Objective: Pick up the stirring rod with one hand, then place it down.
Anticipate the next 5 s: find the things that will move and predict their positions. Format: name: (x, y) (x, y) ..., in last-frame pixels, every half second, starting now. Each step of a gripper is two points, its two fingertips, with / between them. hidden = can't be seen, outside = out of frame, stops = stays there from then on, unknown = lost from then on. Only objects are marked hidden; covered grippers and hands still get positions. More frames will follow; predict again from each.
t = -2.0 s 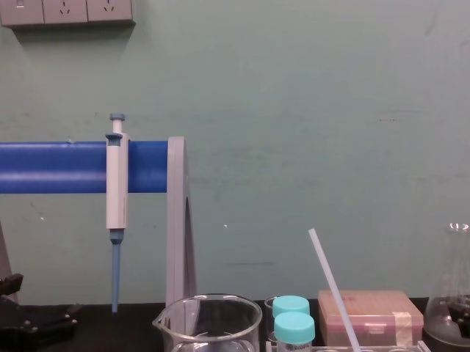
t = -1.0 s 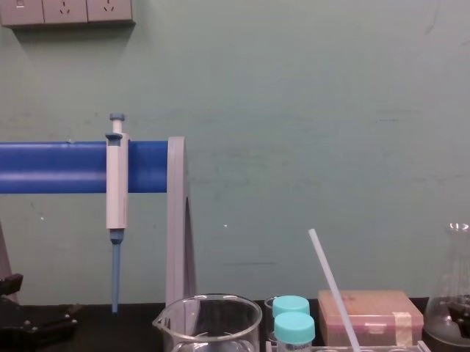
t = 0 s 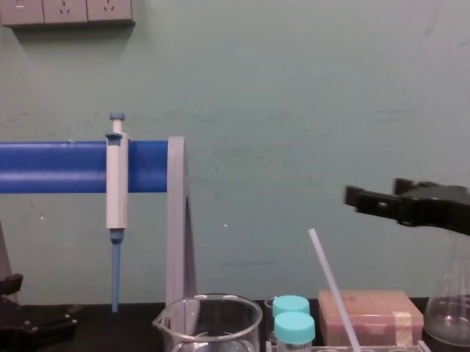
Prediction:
white stirring rod: (347, 326) (347, 326) (347, 326) (347, 326) (347, 326) (347, 326) (350, 308) (353, 286) (360, 247) (397, 136) (402, 149)
right black gripper: (347, 195)/(396, 186) (292, 230)/(336, 219) (280, 266)/(325, 253) (285, 274)/(323, 263) (291, 275)/(320, 267) (298, 277)/(318, 271) (308, 257)/(323, 252) (319, 232)/(331, 227) (333, 190)/(342, 186) (377, 81)/(387, 79) (380, 95)/(390, 92)

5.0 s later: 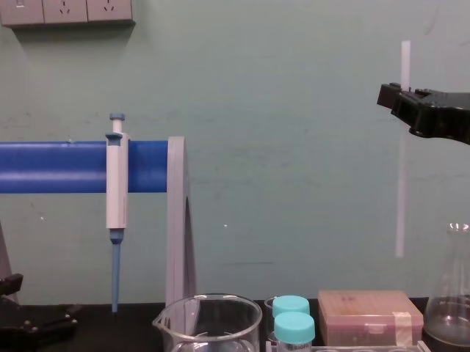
white stirring rod: (402, 149) (401, 158) (399, 162) (398, 164) (397, 165) (397, 167) (397, 168) (391, 181) (378, 209) (365, 238) (358, 261)
right black gripper: (380, 95)/(390, 92) (377, 104)/(386, 101) (374, 107)/(384, 105) (373, 108)/(383, 106) (372, 110)/(382, 107) (372, 111)/(382, 109) (372, 113)/(381, 111) (366, 125)/(375, 123) (352, 154)/(361, 151) (339, 182)/(347, 179) (332, 205)/(339, 201)

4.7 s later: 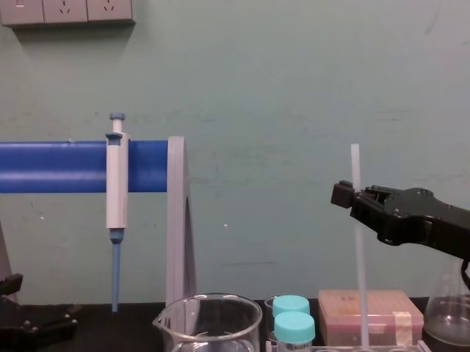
white stirring rod: (360, 249) (357, 269) (354, 288) (352, 304) (352, 313) (351, 322) (351, 327) stops
right black gripper: (333, 194)/(341, 190) (331, 213)/(338, 209) (328, 233)/(335, 228) (324, 247)/(334, 241) (320, 252)/(336, 243) (316, 258)/(339, 246) (335, 258)/(368, 243) (389, 247)/(439, 231) (440, 292)/(469, 283) (442, 296)/(469, 289) (442, 293)/(469, 287)

